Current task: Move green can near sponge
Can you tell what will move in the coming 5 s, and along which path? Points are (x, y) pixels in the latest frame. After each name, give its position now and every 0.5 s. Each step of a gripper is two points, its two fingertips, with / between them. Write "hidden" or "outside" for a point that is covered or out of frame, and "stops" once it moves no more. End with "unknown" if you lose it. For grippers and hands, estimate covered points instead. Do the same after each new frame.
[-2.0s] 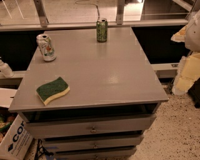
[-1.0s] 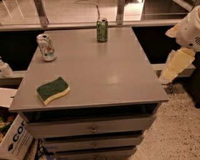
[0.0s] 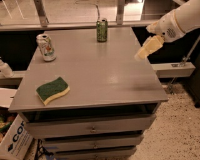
green can: (102, 30) (102, 30) (102, 30) (102, 30) (102, 30) (102, 30) (102, 30) (102, 30) (102, 30) (103, 30) (108, 29)
robot gripper: (137, 58)/(147, 28) (135, 58)/(145, 28) (128, 55)/(141, 27) (121, 50)/(136, 26) (114, 46)/(129, 25) (106, 43)/(122, 24) (101, 41)/(115, 24) (96, 38)/(109, 24) (93, 37)/(104, 25) (94, 35)/(102, 26) (100, 34)/(106, 26)

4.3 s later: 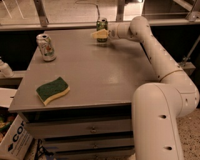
green can: (102, 30) (106, 29) (111, 29) (112, 31) (108, 38) (100, 46) (92, 55) (85, 62) (82, 69) (80, 71) (79, 73)
robot gripper: (92, 36)/(101, 26) (98, 35)/(104, 26) (104, 34)/(108, 27) (106, 36)/(109, 29) (102, 45)/(105, 34) (94, 54)/(97, 42) (86, 63)/(89, 49) (80, 71)/(83, 57) (77, 78)/(80, 63) (76, 80)/(78, 65) (74, 82)/(76, 67)

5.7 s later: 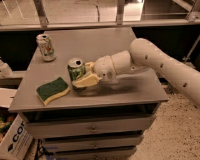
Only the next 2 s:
robot gripper: (73, 84)/(75, 68) (74, 88)/(75, 68) (76, 99)/(73, 68) (85, 95)/(81, 60) (95, 82)/(92, 46)

